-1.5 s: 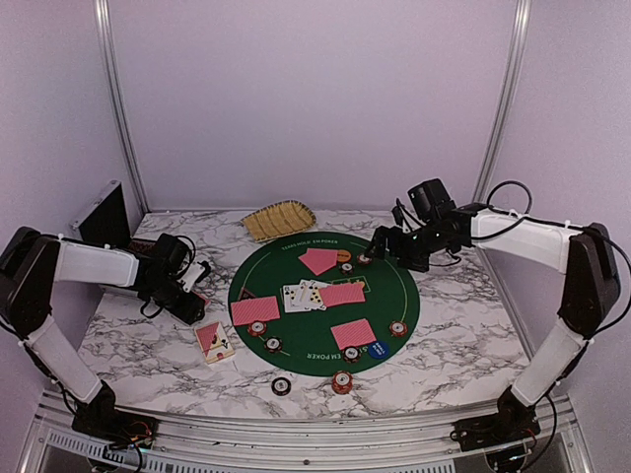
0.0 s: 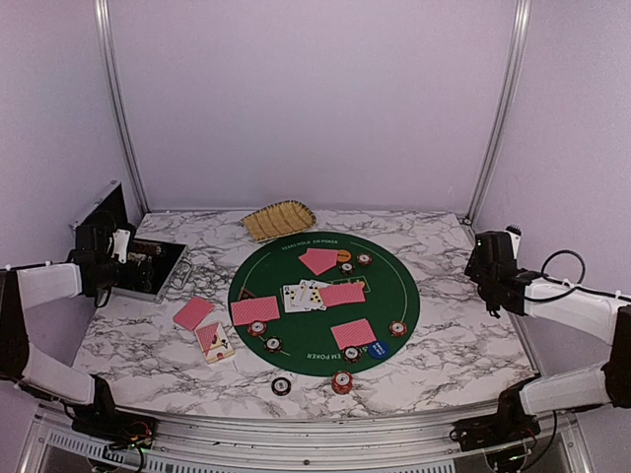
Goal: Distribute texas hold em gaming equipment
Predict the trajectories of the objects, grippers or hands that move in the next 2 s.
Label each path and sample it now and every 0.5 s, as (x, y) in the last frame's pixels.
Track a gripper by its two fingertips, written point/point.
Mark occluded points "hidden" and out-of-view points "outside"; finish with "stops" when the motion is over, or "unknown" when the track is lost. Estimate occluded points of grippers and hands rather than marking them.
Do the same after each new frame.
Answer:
robot's left gripper: (123, 265)/(153, 271) (118, 251)/(149, 255) (119, 250)/(149, 249) (123, 256)/(152, 252) (133, 264)/(164, 263)
robot's right gripper: (481, 258)/(515, 274) (494, 279)/(526, 297) (499, 269)/(532, 286) (483, 264)/(517, 275) (470, 253)/(504, 259)

